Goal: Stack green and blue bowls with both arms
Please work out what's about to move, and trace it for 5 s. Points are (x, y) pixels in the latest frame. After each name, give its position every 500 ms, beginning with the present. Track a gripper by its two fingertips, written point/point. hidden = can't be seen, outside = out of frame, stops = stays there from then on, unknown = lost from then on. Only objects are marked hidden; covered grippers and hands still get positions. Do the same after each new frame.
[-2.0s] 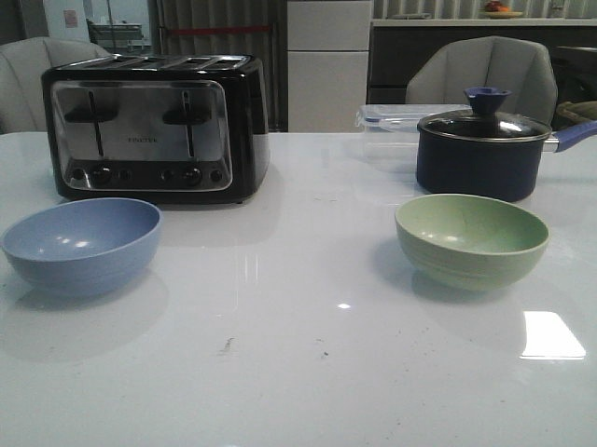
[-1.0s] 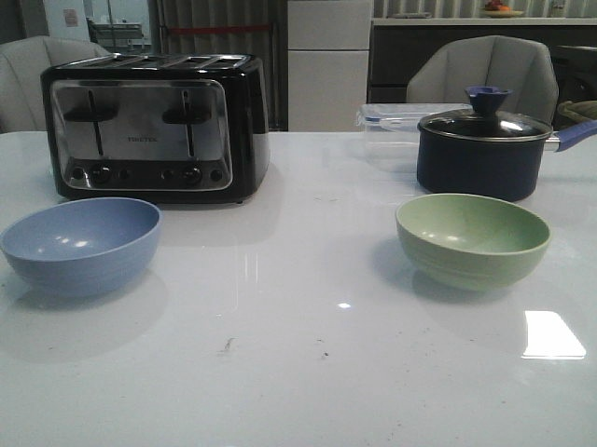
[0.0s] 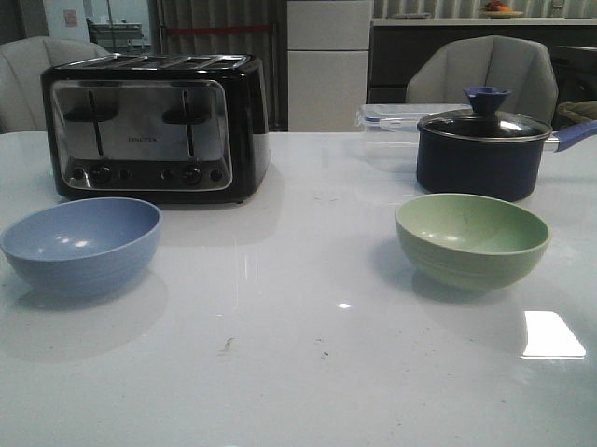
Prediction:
green bowl: (472, 242) (472, 242) (472, 242) (440, 218) (402, 187) (280, 294) (282, 312) stops
blue bowl: (81, 247) (81, 247) (81, 247) (81, 247) (81, 247) (81, 247) (81, 247) (81, 247) (82, 243) (84, 239) (86, 228)
robot's left gripper: outside outside outside outside outside outside outside outside outside/(6, 165) (23, 247)/(66, 252) (28, 220)/(41, 222)
robot's right gripper: outside outside (531, 201)/(594, 215) (520, 246)/(548, 253) (467, 187)/(485, 189) (332, 273)/(350, 268) (323, 258)/(359, 246) (409, 94)/(451, 81) outside stops

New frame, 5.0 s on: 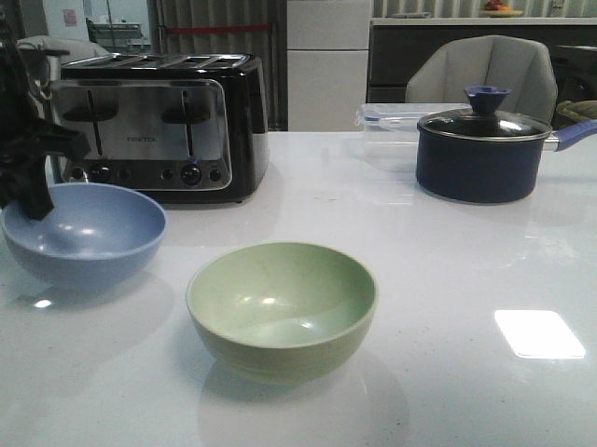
blue bowl: (85, 236) (144, 143) (236, 198) (273, 257) (275, 281) stops
robot's left gripper: (29, 224)/(42, 226) (73, 91)/(85, 89) (195, 161)/(207, 161) (218, 250)/(229, 251) (210, 251)/(243, 253) (110, 88)/(146, 85) outside outside outside outside outside

